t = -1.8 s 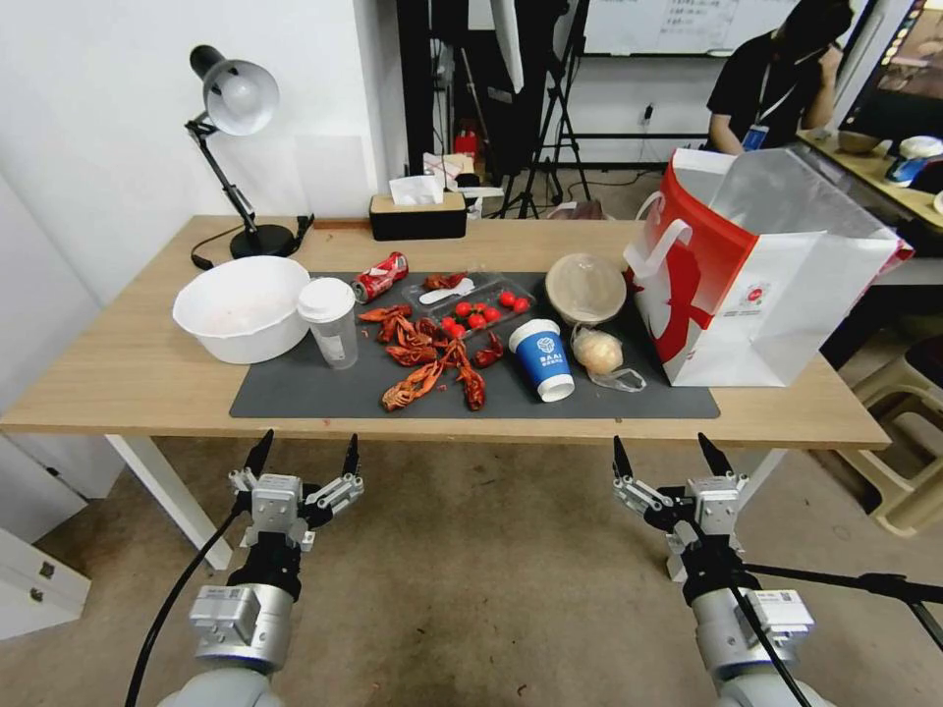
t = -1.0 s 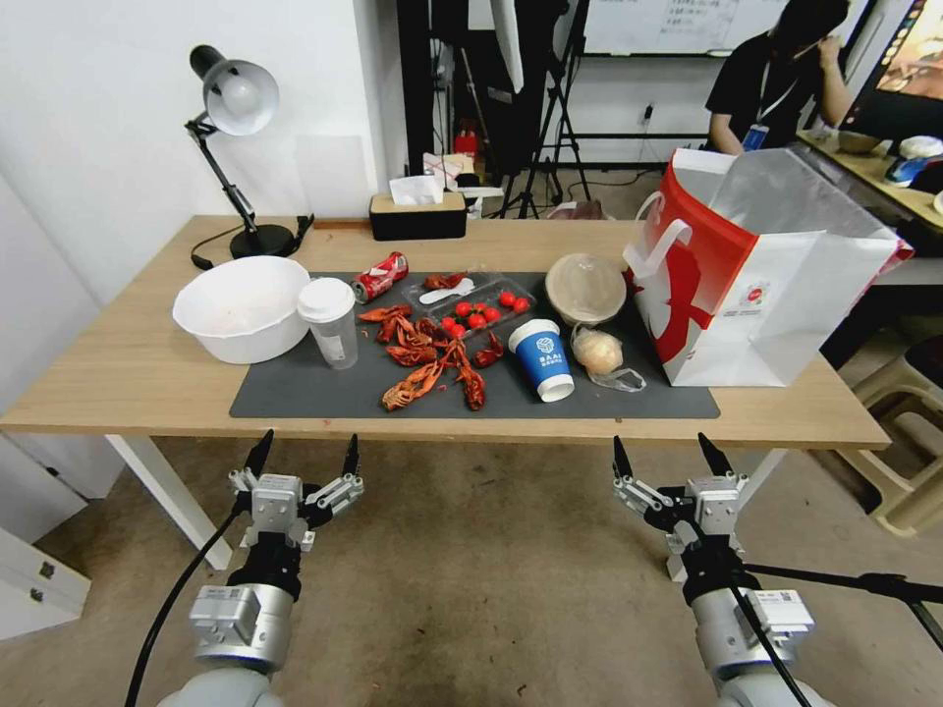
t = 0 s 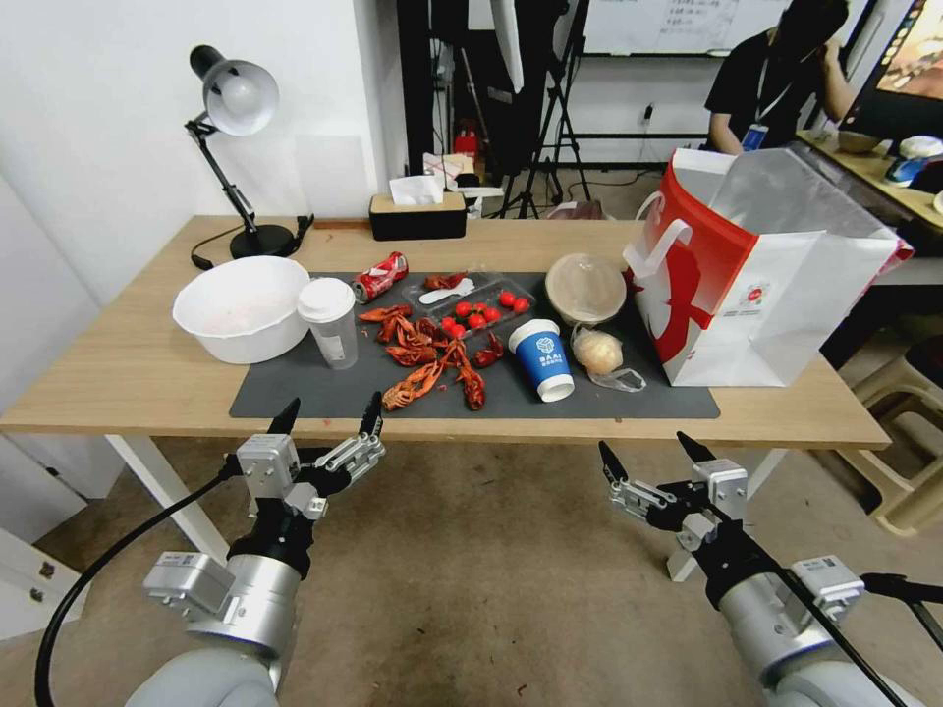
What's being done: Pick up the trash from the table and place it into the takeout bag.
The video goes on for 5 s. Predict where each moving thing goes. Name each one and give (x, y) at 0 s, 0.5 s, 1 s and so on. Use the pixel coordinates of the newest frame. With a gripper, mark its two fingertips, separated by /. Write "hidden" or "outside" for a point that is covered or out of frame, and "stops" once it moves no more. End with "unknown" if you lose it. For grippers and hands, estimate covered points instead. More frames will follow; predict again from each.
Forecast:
blue paper cup: (542, 359) (542, 359) (542, 359) (542, 359) (542, 359) (542, 359) (541, 359) (540, 358) (570, 308) (698, 130) (783, 130)
robot's left gripper: (302, 402)/(379, 396) (303, 405)/(380, 400) (307, 410)/(383, 407) (319, 415)/(391, 415) (310, 416)/(384, 415) (309, 417)/(382, 416) (312, 420)/(386, 420) (307, 421)/(381, 420) (304, 418)/(379, 418) stops
robot's right gripper: (677, 435)/(602, 445) (678, 435)/(603, 446) (681, 426)/(606, 437) (675, 377)/(607, 386) (615, 358)/(554, 368) (586, 354)/(529, 363) (575, 366)/(519, 372) (559, 373)/(523, 375) (590, 319)/(563, 323) (735, 143)/(698, 147) (817, 148)/(778, 145)

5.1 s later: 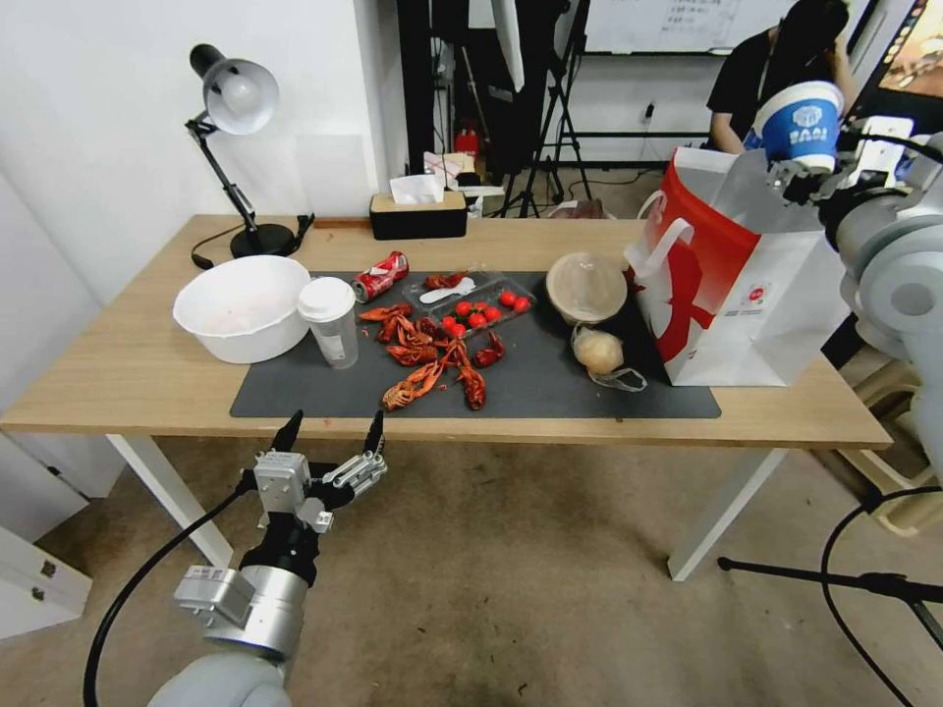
robot's right gripper: (822, 156)/(781, 152) (847, 177)/(761, 166) (812, 159)/(728, 152) (714, 225)/(642, 237) (694, 302)/(623, 318) (687, 389)/(617, 398) (673, 426)/(606, 435) (669, 427)/(602, 435) (665, 355)/(600, 366) (641, 320)/(581, 331) (631, 336)/(575, 344)

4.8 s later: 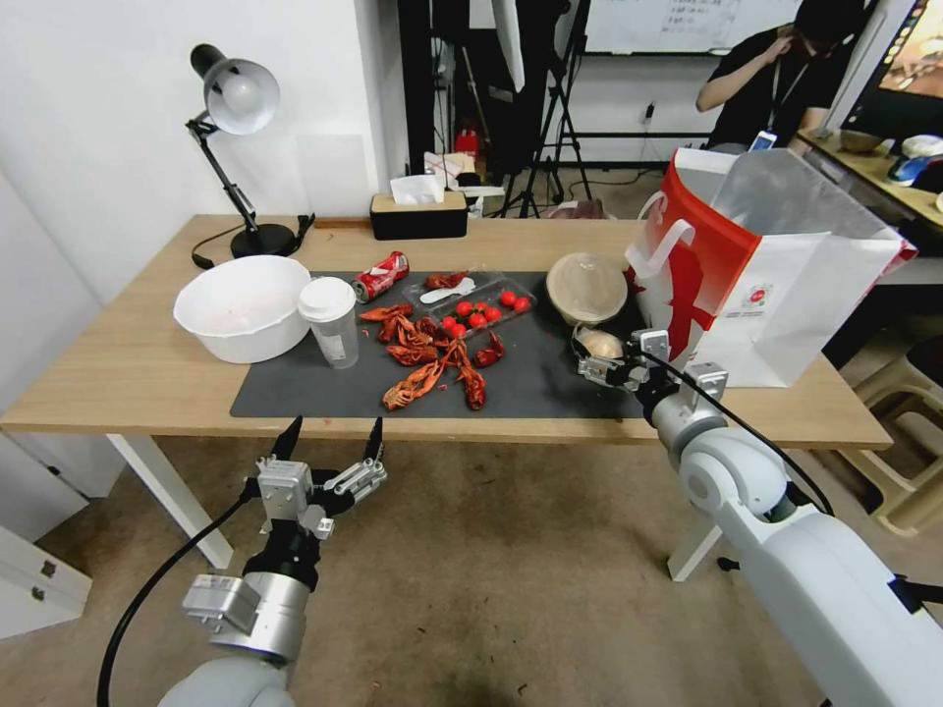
bun in clear plastic bag: (603, 356) (602, 355) (604, 353) (608, 351) (650, 256) (763, 130) hidden hidden hidden hidden hidden
robot's right gripper: (631, 333)/(574, 341) (630, 339)/(574, 346) (617, 347)/(582, 349) (608, 343)/(602, 344) (648, 252)/(643, 254) (802, 90)/(795, 91) (811, 142)/(786, 141) (849, 153)/(767, 152) (787, 149)/(704, 148) (739, 208)/(661, 211) (708, 325)/(633, 328)

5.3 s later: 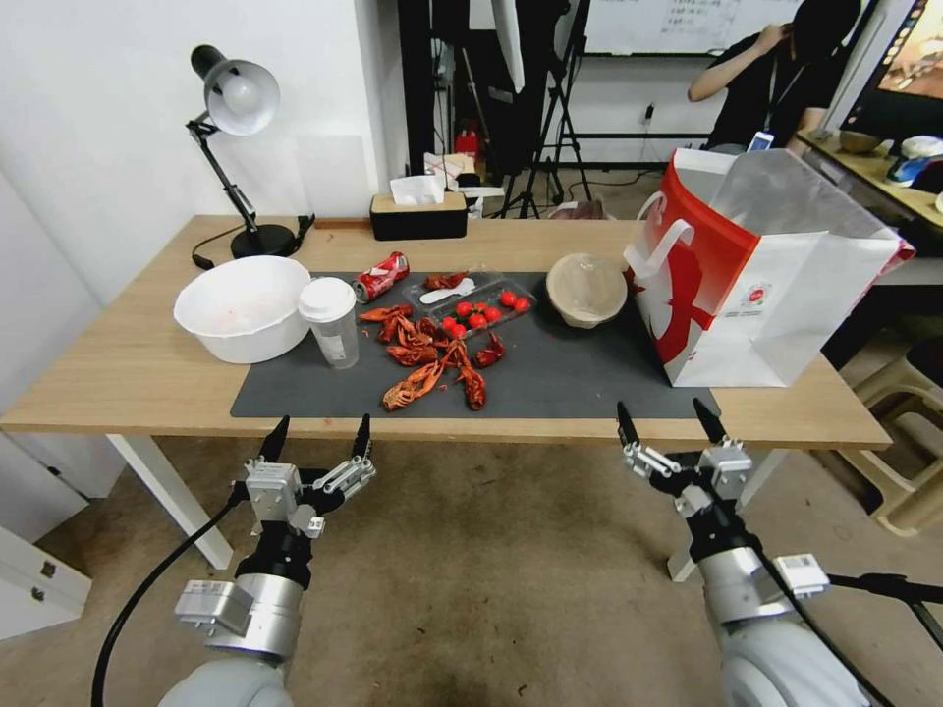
brown paper bowl with lid: (586, 290) (586, 290) (586, 290) (586, 290) (586, 290) (585, 289) (582, 283) (576, 271) (598, 262) (659, 133) (803, 87)
robot's right gripper: (696, 390)/(623, 394) (678, 418)/(607, 426) (651, 377)/(598, 363) (628, 353)/(593, 321) (615, 344)/(588, 304) (598, 321)/(583, 288) (597, 310)/(593, 303) (599, 303)/(598, 303) (618, 303)/(617, 303) (711, 168)/(710, 168) (833, 133)/(833, 133)

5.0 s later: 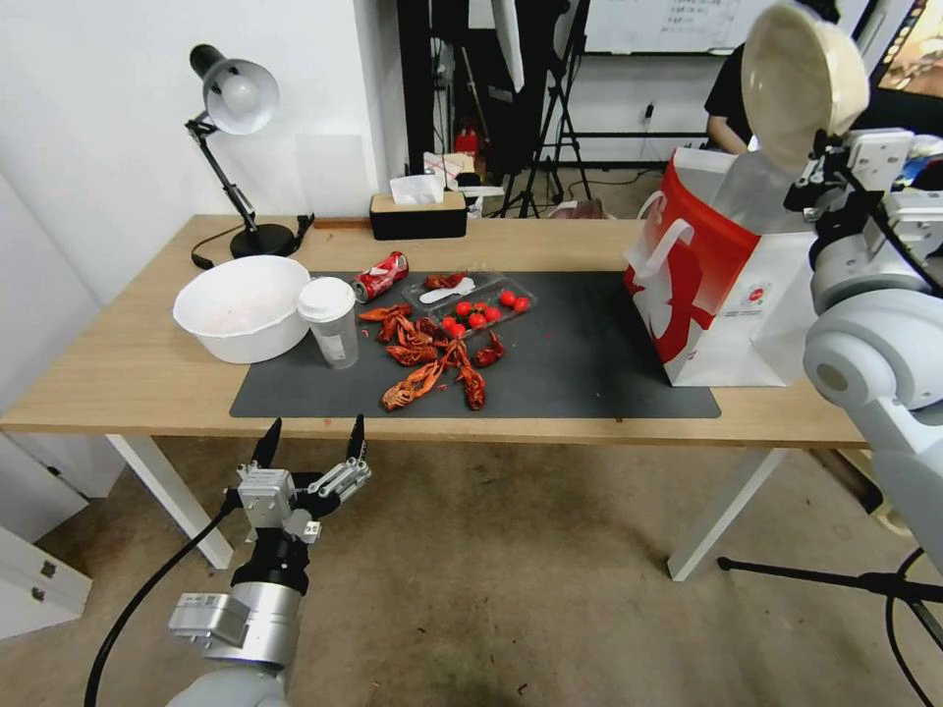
robot's left gripper: (284, 422)/(362, 418) (285, 422)/(363, 419) (285, 421)/(363, 418) (284, 419)/(361, 416) (285, 420)/(362, 416) (280, 416)/(357, 410) (281, 401)/(354, 393) (290, 370)/(358, 366) (301, 341)/(361, 341) (310, 339)/(367, 338) (309, 342)/(365, 341)
robot's right gripper: (833, 133)/(833, 133) (846, 155)/(797, 157) (785, 177)/(698, 178) (732, 237)/(655, 246) (741, 346)/(668, 352) (746, 418)/(674, 414) (736, 437)/(666, 435) (735, 434)/(664, 434) (741, 435)/(668, 434) (746, 438)/(672, 437) (750, 439)/(676, 437)

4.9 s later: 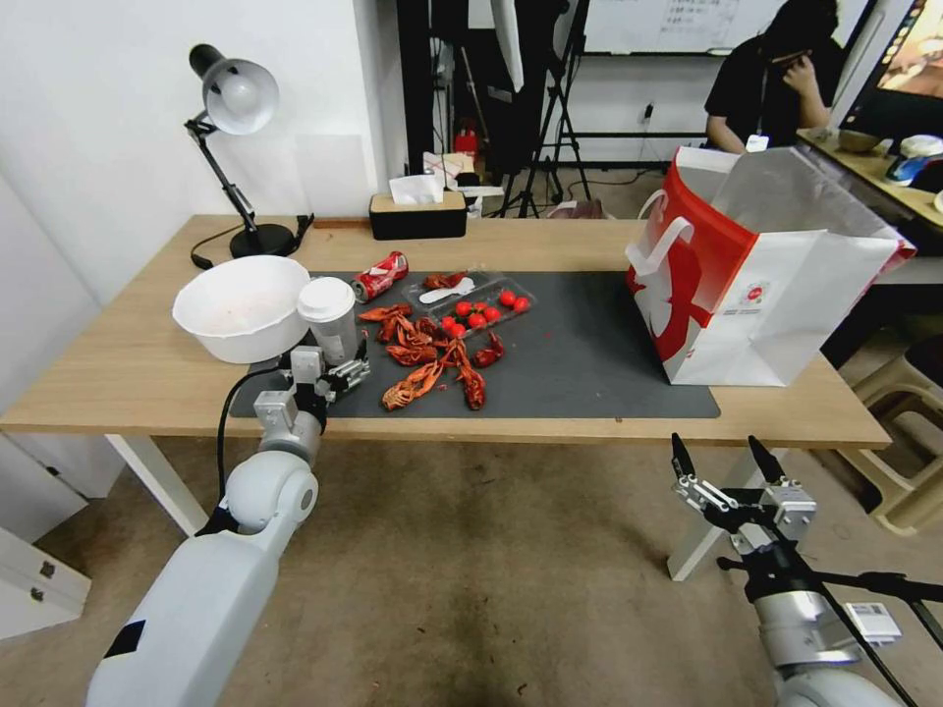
clear plastic cup with white lid: (330, 321) (329, 320) (332, 279) (380, 227) (494, 157) (584, 128) (670, 103) (735, 95) (753, 121) (746, 152) (741, 164)
robot's left gripper: (308, 342)/(365, 341) (323, 343)/(358, 342) (339, 308)/(351, 310) (377, 255)/(381, 257) (500, 182)/(503, 184) (600, 162)/(603, 164) (661, 125)/(663, 128) (716, 112)/(716, 116) (710, 112)/(709, 116) (705, 138)/(704, 141) (703, 145)/(702, 148)

